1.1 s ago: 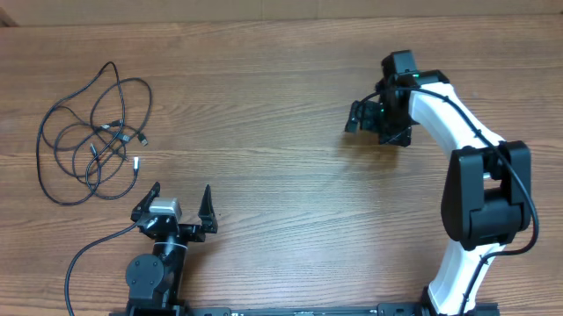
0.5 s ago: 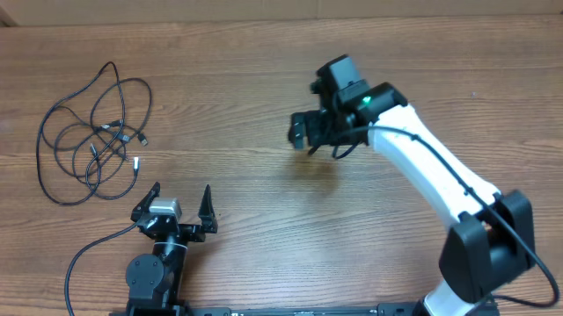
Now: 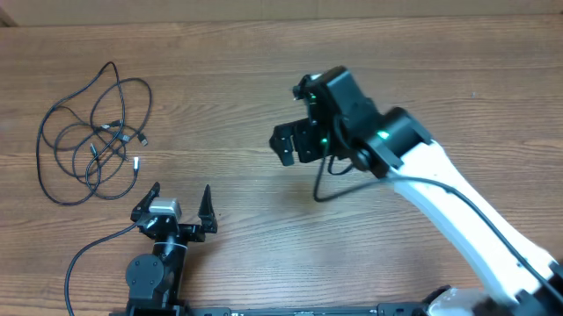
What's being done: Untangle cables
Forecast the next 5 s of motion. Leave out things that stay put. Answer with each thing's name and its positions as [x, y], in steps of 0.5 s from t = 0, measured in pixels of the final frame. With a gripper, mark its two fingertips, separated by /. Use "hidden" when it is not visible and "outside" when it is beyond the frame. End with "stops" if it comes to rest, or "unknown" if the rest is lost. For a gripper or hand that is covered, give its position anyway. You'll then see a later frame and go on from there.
robot's right gripper: [277, 142]/[319, 128] [333, 162]/[382, 141] [374, 192]/[426, 173] [387, 183]/[434, 173] [385, 191]/[431, 172] [388, 184]/[439, 162] [381, 187]/[425, 172] [385, 185]/[432, 172] stops

